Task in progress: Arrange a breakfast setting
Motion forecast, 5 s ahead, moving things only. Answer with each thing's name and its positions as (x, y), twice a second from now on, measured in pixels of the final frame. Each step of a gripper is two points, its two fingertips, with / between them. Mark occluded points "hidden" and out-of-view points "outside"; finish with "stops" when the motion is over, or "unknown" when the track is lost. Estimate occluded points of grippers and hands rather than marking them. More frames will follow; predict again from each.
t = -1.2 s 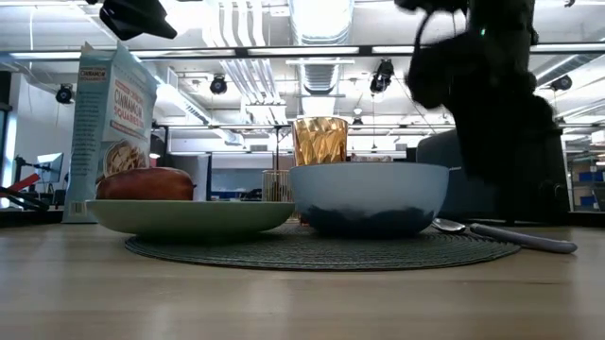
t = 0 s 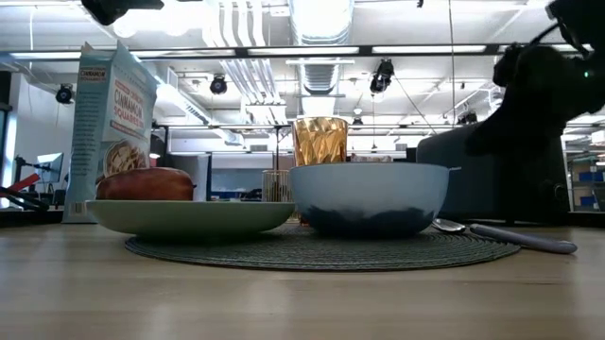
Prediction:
robot's left gripper: (162, 6)/outside (157, 12)/outside (157, 12)/outside (158, 12)/outside (162, 20)/(158, 7) (183, 60)/(179, 50) (178, 100)/(174, 92) (154, 100)/(149, 93) (150, 84)/(145, 75) (155, 107)/(160, 100) (153, 113)/(160, 107)
robot's right gripper: (468, 140)/(467, 147) (467, 160)/(469, 165) (476, 171)/(475, 176) (473, 138)/(471, 147) (478, 70)/(474, 84) (477, 73)/(473, 87) stops

